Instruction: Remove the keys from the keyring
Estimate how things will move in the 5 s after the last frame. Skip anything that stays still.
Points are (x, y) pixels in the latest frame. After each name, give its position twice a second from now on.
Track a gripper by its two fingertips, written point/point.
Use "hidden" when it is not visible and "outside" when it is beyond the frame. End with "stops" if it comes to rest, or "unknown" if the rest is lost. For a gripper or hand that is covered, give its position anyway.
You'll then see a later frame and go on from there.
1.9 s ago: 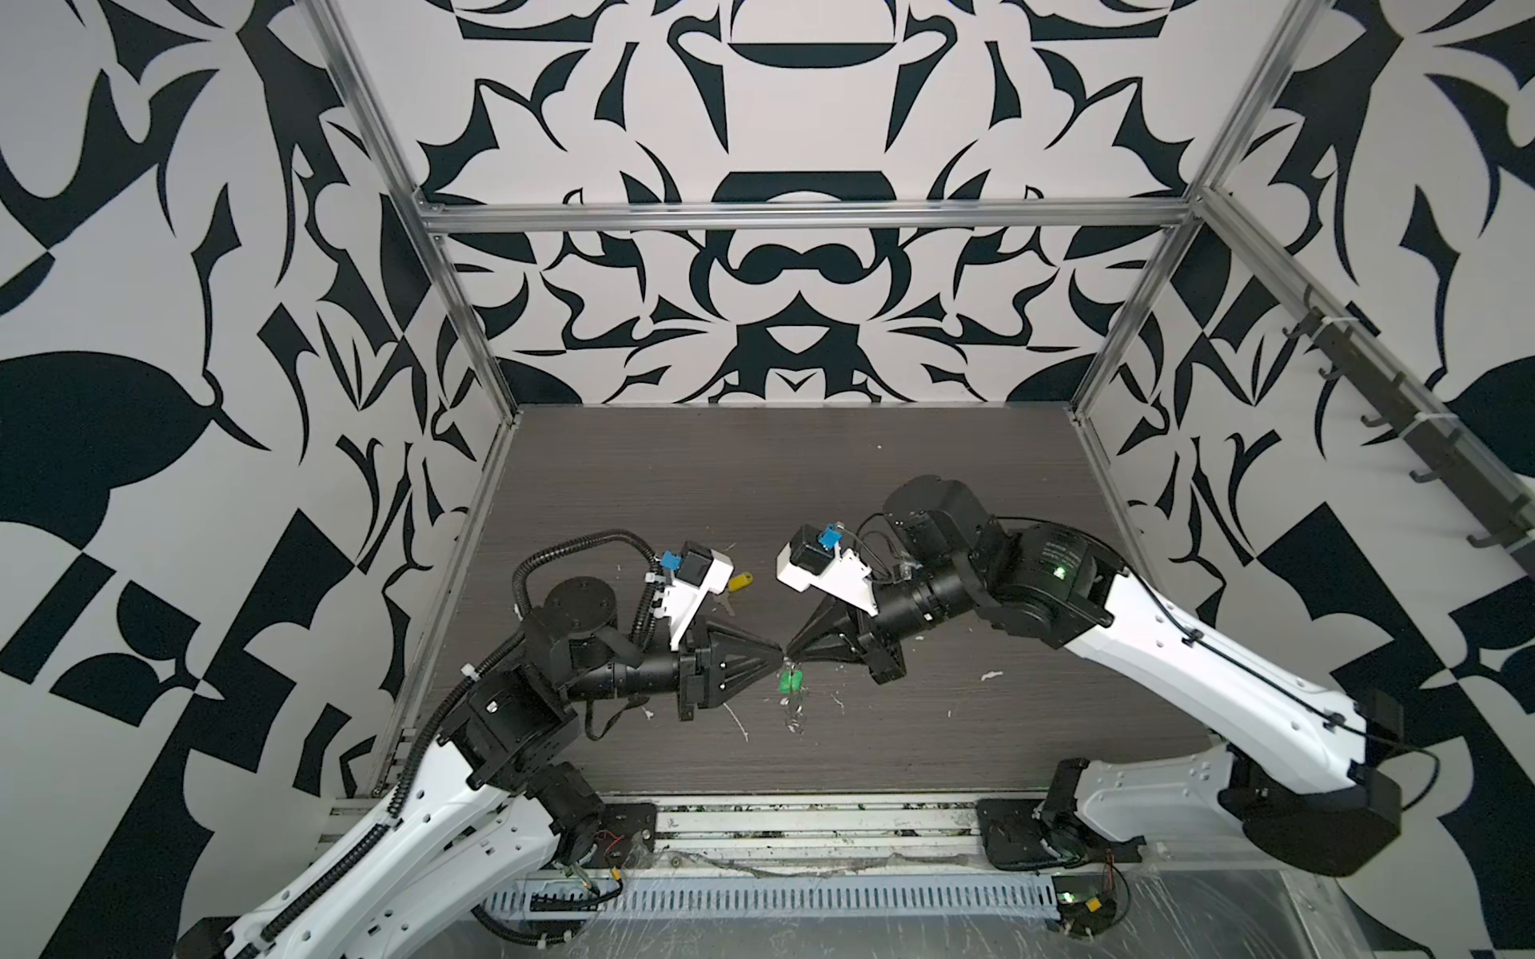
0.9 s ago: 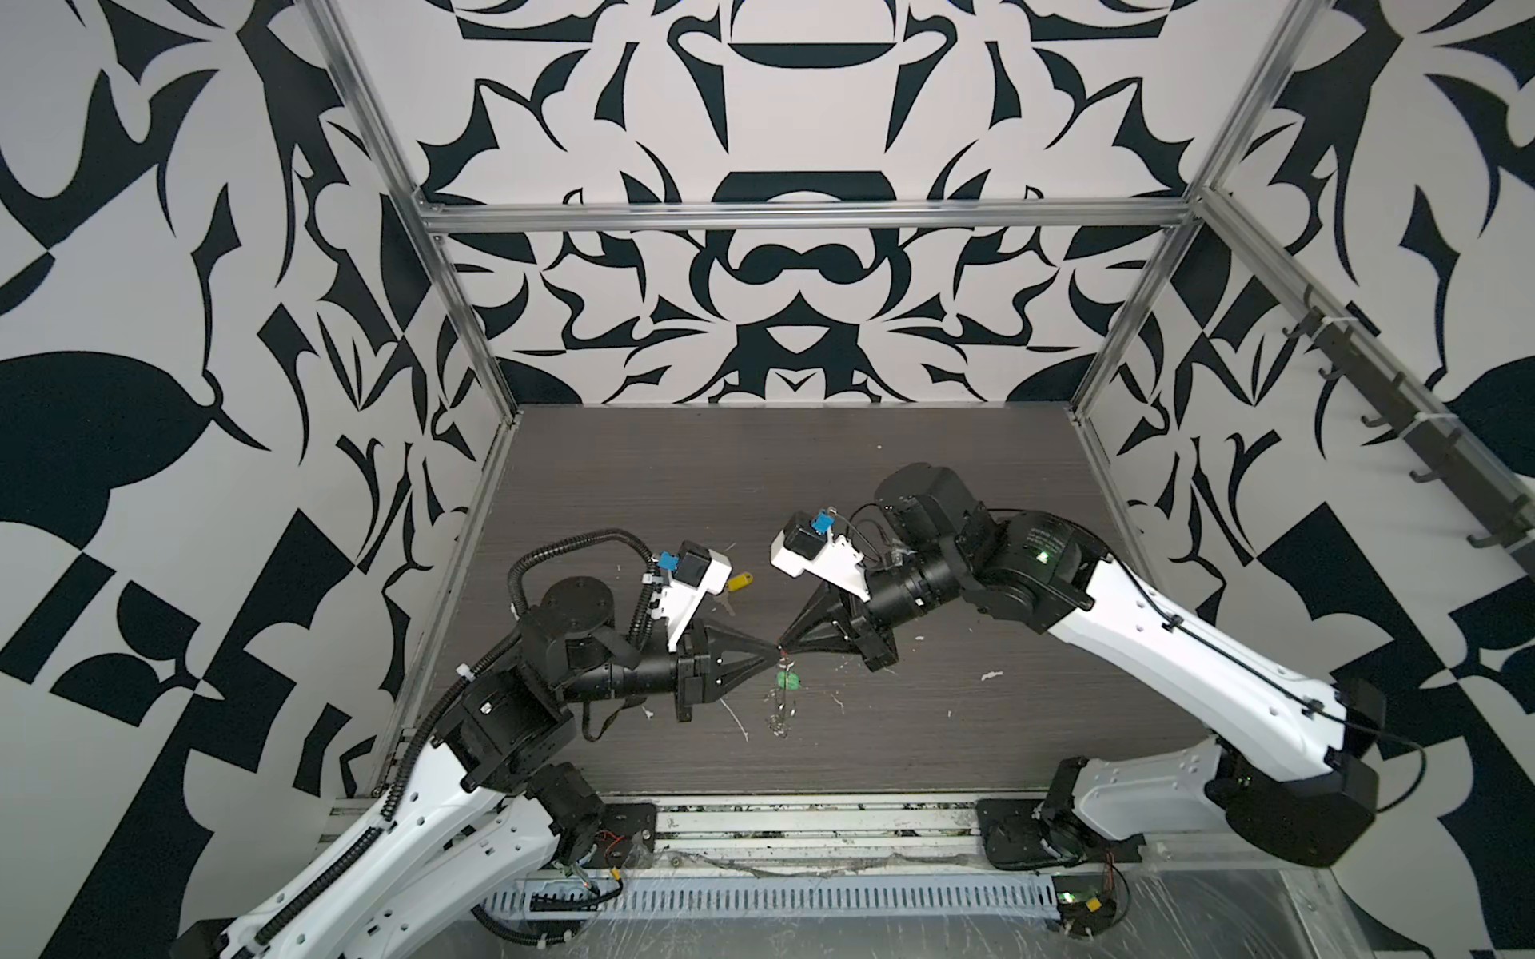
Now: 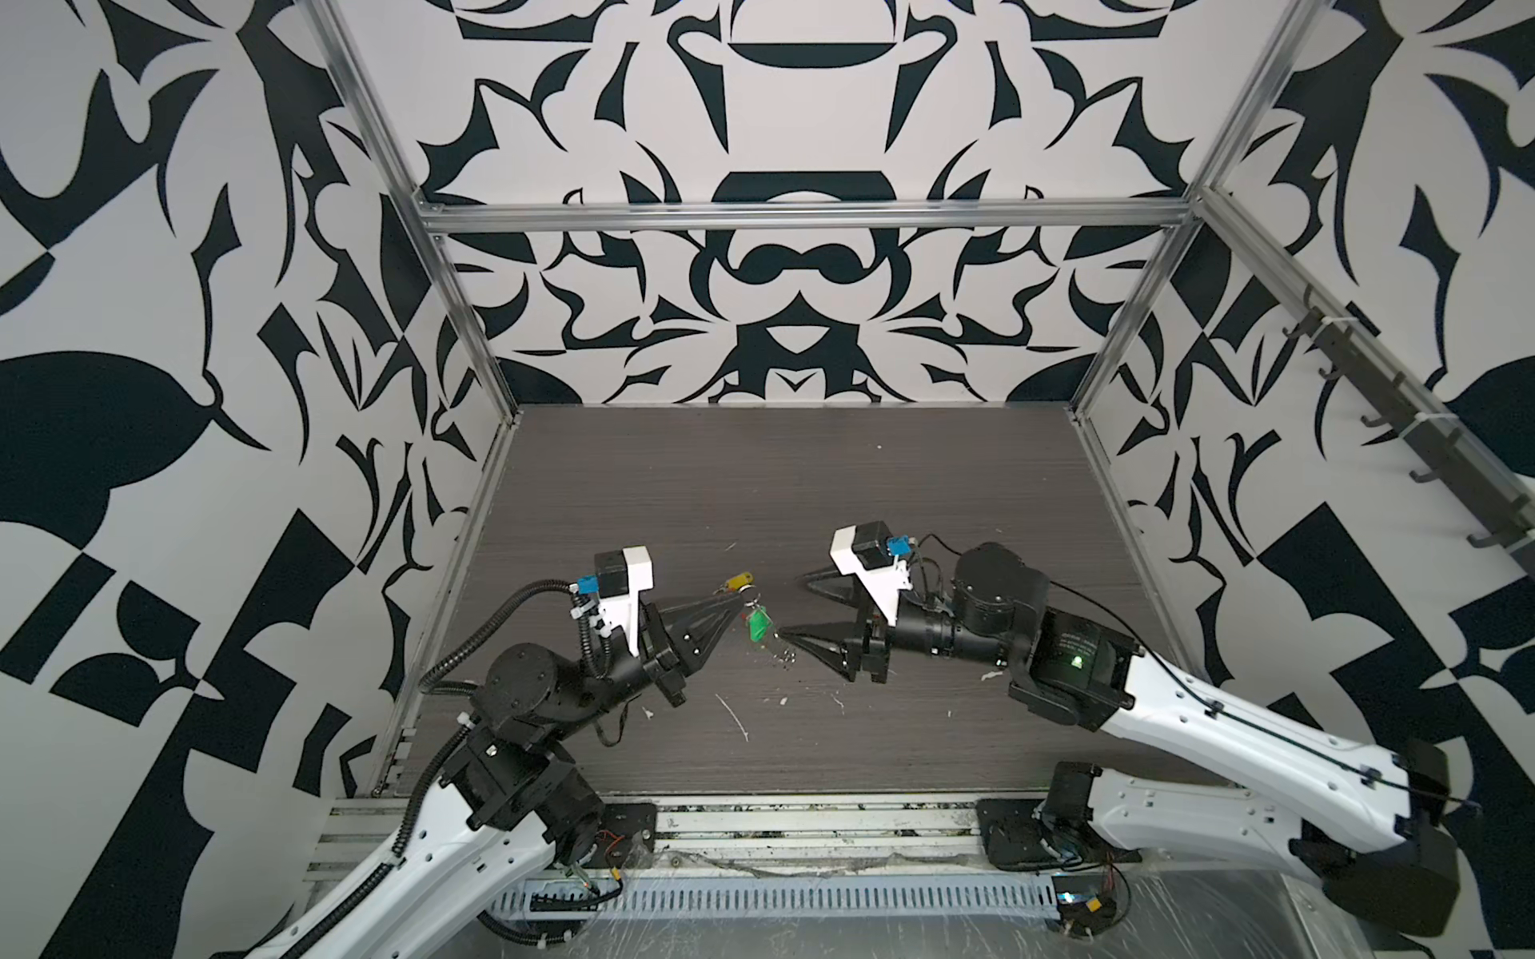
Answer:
large metal keyring with red sleeve: (767, 628) (755, 606) (750, 596) (754, 604) (757, 613) (750, 607) (741, 591) (740, 586) (745, 590) (752, 606) (752, 613)
key with green tag: (758, 623) (757, 603) (749, 603) (754, 611) (757, 616) (747, 604) (739, 585) (740, 583) (746, 589) (752, 601) (753, 606)
robot's left gripper: (742, 599)/(742, 599) (741, 579)/(741, 580) (741, 577)/(741, 577) (746, 581)/(747, 581) (749, 599)/(750, 599) (740, 579)/(740, 580) (729, 560)/(730, 561) (727, 560)/(728, 561) (737, 569)/(738, 569) (743, 580)/(743, 580) (742, 584)/(743, 585)
robot's right gripper: (781, 631)/(795, 584) (772, 627)/(790, 576) (739, 650)/(756, 597) (731, 667)/(743, 610) (777, 680)/(788, 622) (816, 649)/(836, 605) (816, 627)/(860, 576) (794, 626)/(845, 568) (811, 609)/(847, 566) (808, 611)/(855, 557) (802, 603)/(836, 557)

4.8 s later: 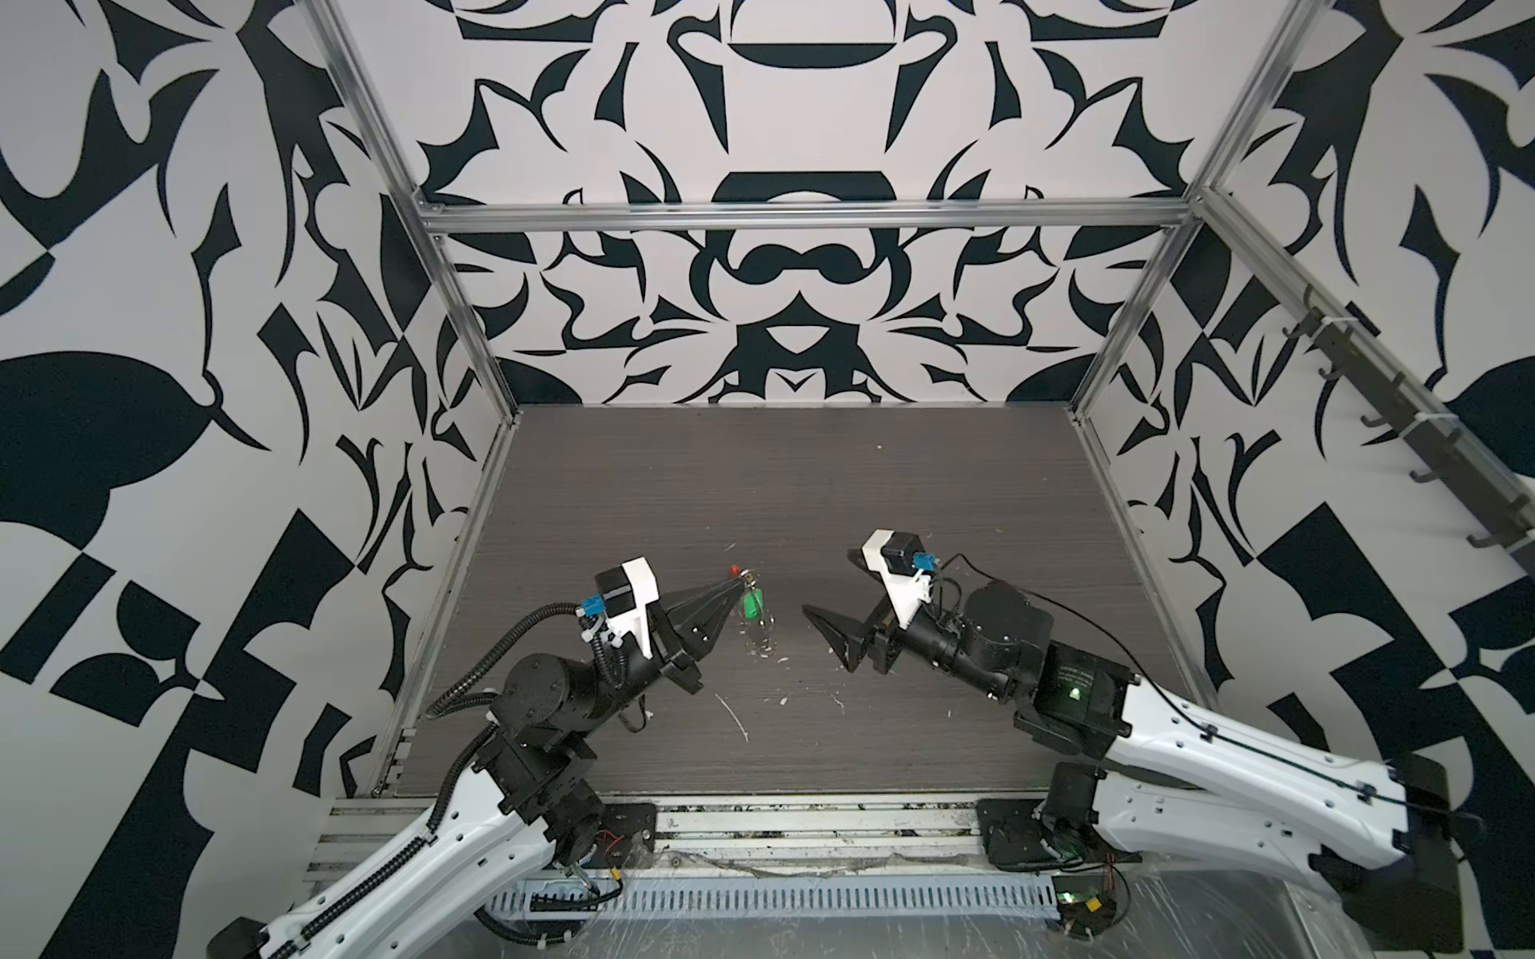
large metal keyring with red sleeve: (751, 611) (753, 616) (763, 639) (771, 653) (758, 662) (747, 668) (762, 652) (769, 645) (762, 650) stops
key with green tag: (751, 604) (756, 609) (761, 631) (775, 637) (771, 652) (772, 652) (769, 649) (769, 646) stops
robot's left gripper: (742, 582)/(742, 583) (743, 590)/(743, 591) (753, 610)/(753, 611) (762, 622)/(762, 623) stops
robot's right gripper: (805, 605)/(848, 555) (802, 609)/(822, 574) (795, 636)/(813, 588) (775, 650)/(789, 596) (770, 637)/(773, 623) (775, 646)/(778, 626) (785, 642)/(796, 600) (786, 648)/(795, 612) (770, 655)/(779, 617) (761, 640)/(763, 628) (780, 643)/(781, 640)

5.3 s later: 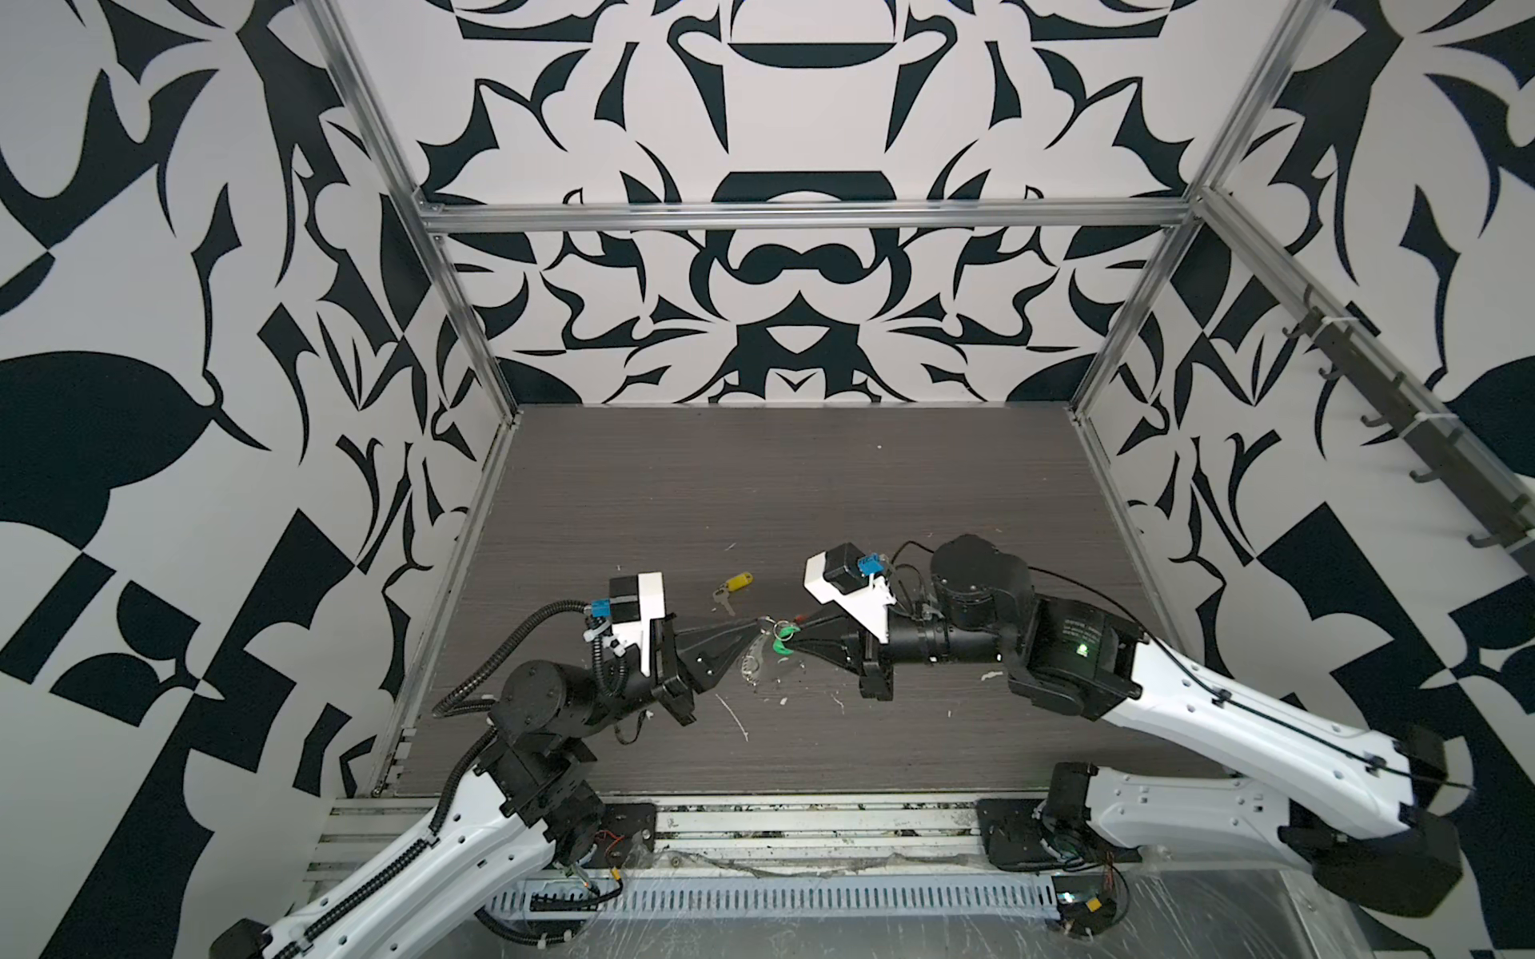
large metal keyring with red sleeve: (760, 652) (770, 653) (781, 654) (786, 656) (783, 663) (775, 664) (772, 657) (765, 659) (756, 673) (757, 690) (763, 710)
key with green tag: (784, 640) (785, 642) (786, 644) (785, 646) (784, 648) (784, 652) (782, 647) (777, 652) (784, 654) (792, 662) (801, 674)
robot's right gripper: (784, 640)/(784, 638) (791, 630)/(792, 628) (794, 634)/(794, 632) (787, 642)/(787, 639) (785, 642)/(784, 640) (797, 644)/(798, 613) (792, 638)/(793, 597) (766, 638)/(771, 607) (771, 627)/(774, 612) (778, 632)/(779, 630) (790, 636)/(790, 635)

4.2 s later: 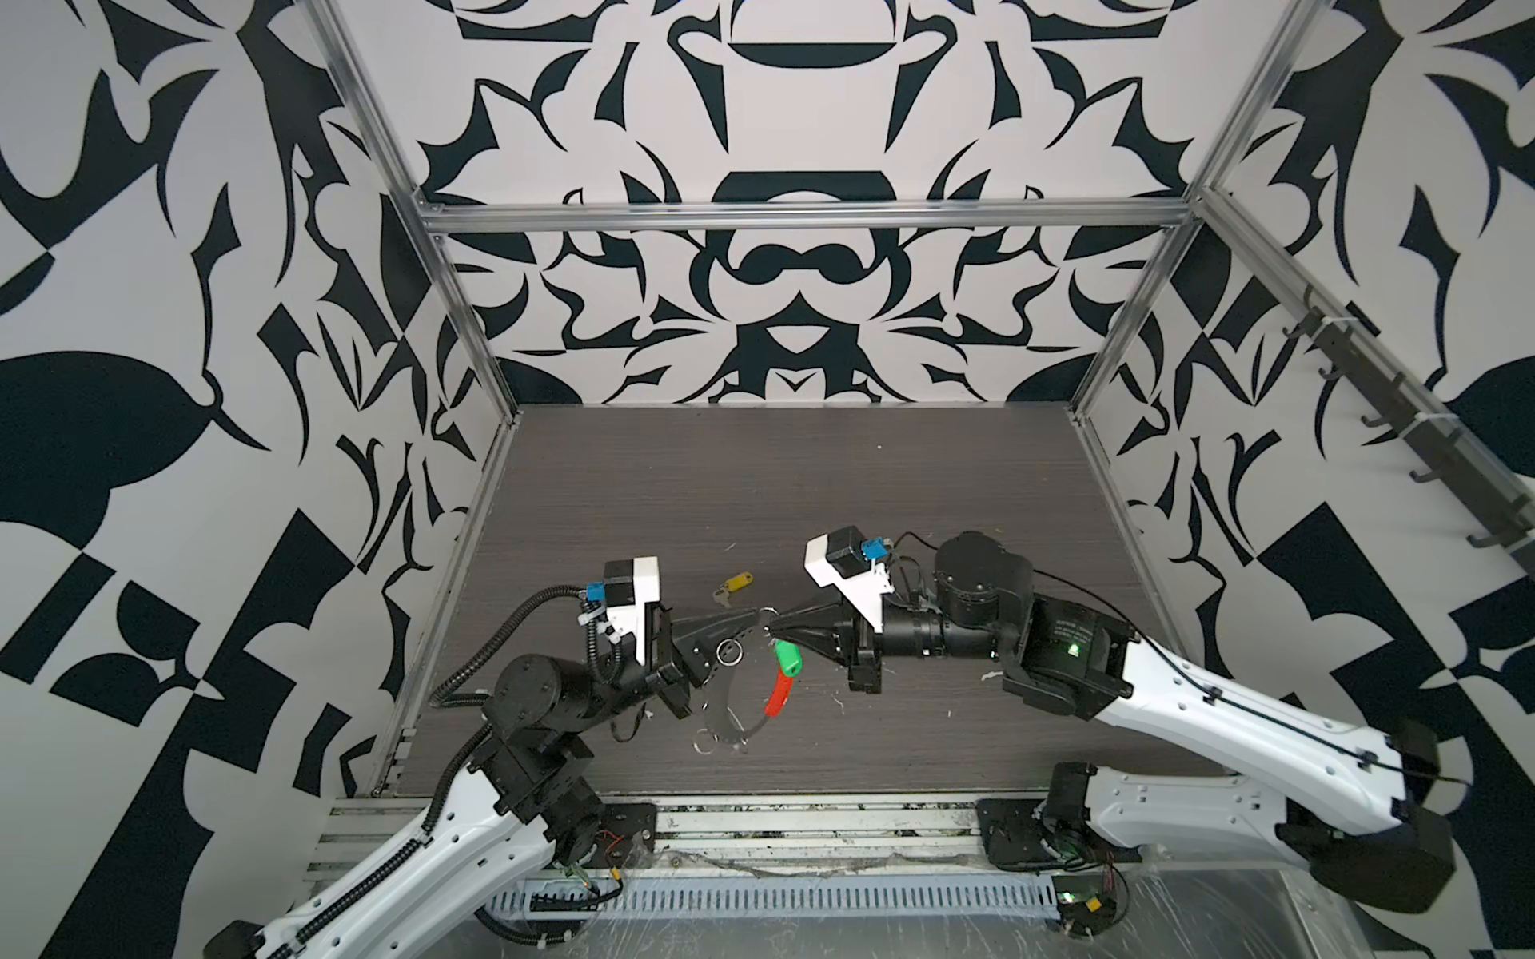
large metal keyring with red sleeve: (753, 678) (759, 698) (765, 718) (767, 728) (767, 731) (768, 726) (770, 686) (772, 646) (776, 649) (778, 678) (779, 711)
key with green tag: (787, 655) (796, 667) (805, 678) (808, 684) (807, 686) (804, 685) (794, 672) (784, 660) (776, 670) (775, 685) (776, 699)
robot's left gripper: (758, 616)/(758, 617) (737, 600)/(748, 634) (759, 615)/(768, 640) (777, 636)/(785, 653) (779, 646)/(786, 659) (784, 654)/(789, 663) (790, 663)/(790, 664) (774, 646)/(775, 646) (772, 648)/(773, 649) (775, 662)/(775, 664) (774, 676)/(774, 678)
robot's right gripper: (772, 624)/(772, 623) (782, 634)/(782, 633) (788, 653)/(788, 652) (793, 666)/(793, 665) (794, 669)/(794, 668) (790, 669)/(790, 668) (791, 671)/(791, 670) (808, 672)/(805, 635) (816, 663)/(815, 626) (814, 667)/(809, 627) (797, 706)/(787, 664)

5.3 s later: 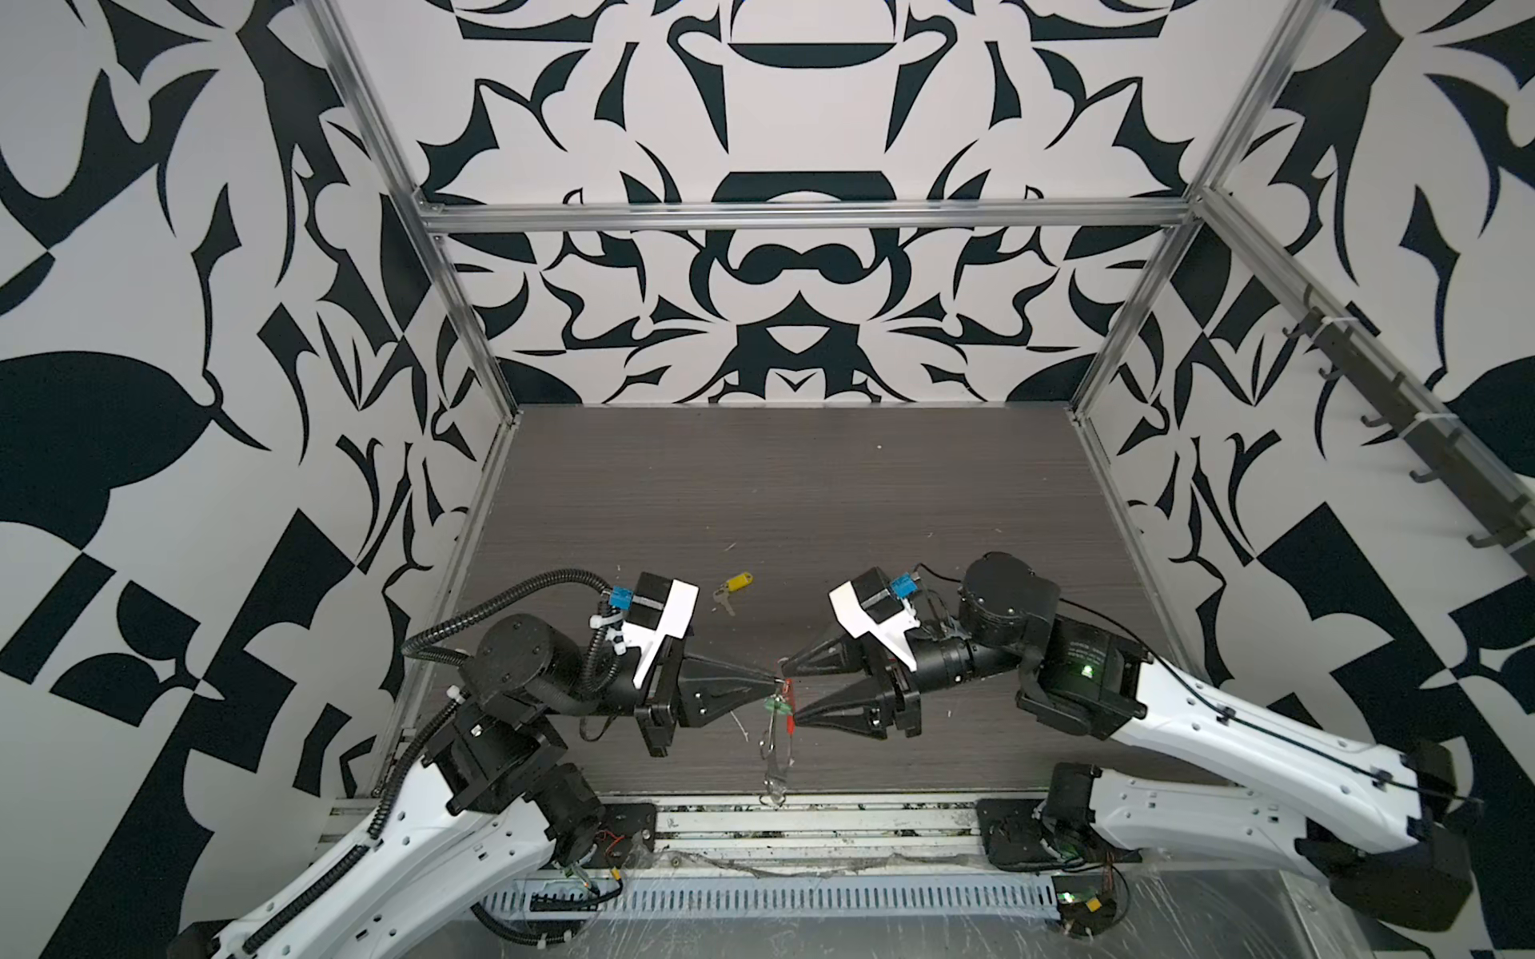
large metal keyring with red sleeve: (779, 731) (781, 726) (782, 721) (786, 719) (788, 711) (784, 698) (772, 698) (787, 695) (783, 698) (780, 697) (782, 682)
key with green tag: (777, 707) (781, 706) (785, 705) (785, 703) (784, 702) (784, 699) (787, 695) (791, 693) (802, 685) (810, 676) (806, 661)
robot's left gripper: (776, 683)/(776, 684) (782, 682)/(782, 684) (782, 678)/(782, 679) (783, 674)/(783, 675) (783, 673)/(783, 674) (784, 672)/(784, 673) (787, 667)/(787, 668) (785, 667)/(785, 668) (784, 673)/(784, 674) (785, 671)/(785, 672) (784, 646)/(784, 647)
robot's right gripper: (794, 717)/(784, 672) (786, 723)/(776, 679) (786, 715)/(779, 676) (799, 706)/(794, 670) (807, 711)/(802, 671) (789, 716)/(786, 676) (779, 712)/(775, 677) (787, 688)/(787, 685) (805, 684)/(805, 681) (809, 674)/(809, 671) (809, 655)/(809, 653)

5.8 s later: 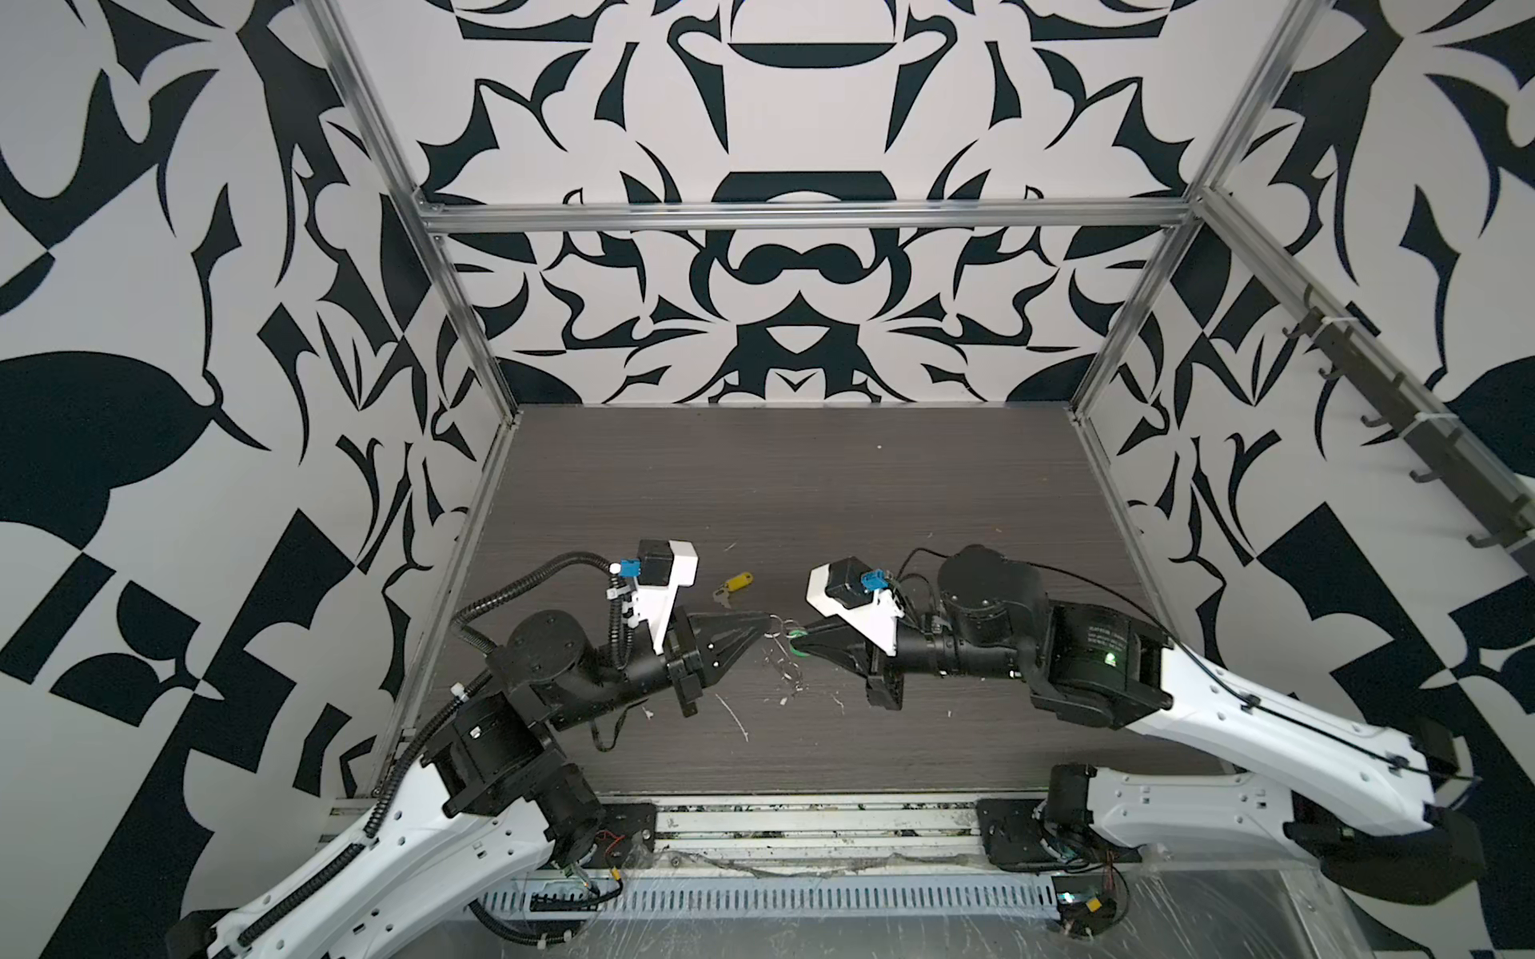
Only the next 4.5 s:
large metal keyring with red sleeve: (784, 657) (765, 661) (765, 659) (770, 659) (763, 670) (775, 678) (774, 684) (774, 690) (779, 689) (777, 662)
key with green tag: (799, 638) (786, 643) (780, 650) (771, 663) (780, 669) (799, 667) (797, 662) (790, 672) (794, 670) (794, 657)
robot's left gripper: (766, 614)/(766, 614) (759, 611)/(759, 612) (760, 617)/(760, 617) (763, 624)/(764, 625) (764, 633)/(764, 634) (771, 642)/(771, 643) (770, 642)/(770, 643) (769, 648)/(769, 649) (769, 658)/(769, 659) (767, 622)/(767, 623)
robot's right gripper: (794, 645)/(794, 643) (783, 653)/(784, 650) (779, 661)/(779, 659) (763, 673)/(763, 671) (774, 678)/(775, 676) (798, 671)/(799, 669) (799, 663)/(799, 660) (787, 678)/(788, 676) (790, 677)/(791, 674) (788, 648)/(789, 645)

